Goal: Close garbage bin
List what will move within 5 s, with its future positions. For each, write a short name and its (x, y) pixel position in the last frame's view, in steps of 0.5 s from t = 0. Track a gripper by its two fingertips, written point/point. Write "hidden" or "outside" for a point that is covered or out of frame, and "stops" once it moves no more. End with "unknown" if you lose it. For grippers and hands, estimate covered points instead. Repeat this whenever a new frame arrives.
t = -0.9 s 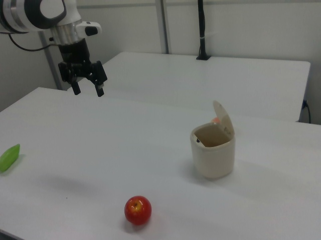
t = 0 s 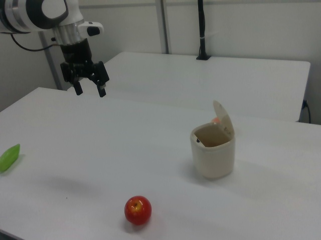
cream garbage bin lid: (224, 119) (224, 119) (224, 119) (224, 119) (224, 119) (224, 119) (224, 119) (224, 119) (224, 119) (220, 124) (215, 130)
gripper: (104, 96)/(83, 94) (104, 96)/(83, 94) (102, 98)/(86, 97) (95, 100)/(94, 100) (114, 101)/(113, 101) (163, 100)/(162, 100) (202, 93)/(201, 93) (226, 91)/(226, 90) (229, 100)/(229, 100) (220, 115)/(220, 115) (210, 128)/(210, 128)

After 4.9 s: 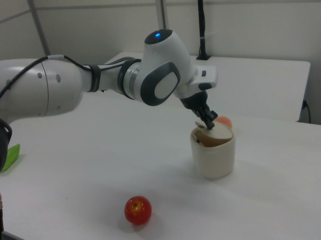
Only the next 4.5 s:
gripper: (212, 127)/(212, 127) (203, 133)/(203, 133) (203, 136)/(203, 136) (203, 136)/(203, 136) (203, 136)/(203, 136) (203, 134)/(203, 134) (175, 109)/(175, 109) (112, 100)/(112, 100) (92, 95)/(89, 95) (100, 94)/(80, 93)

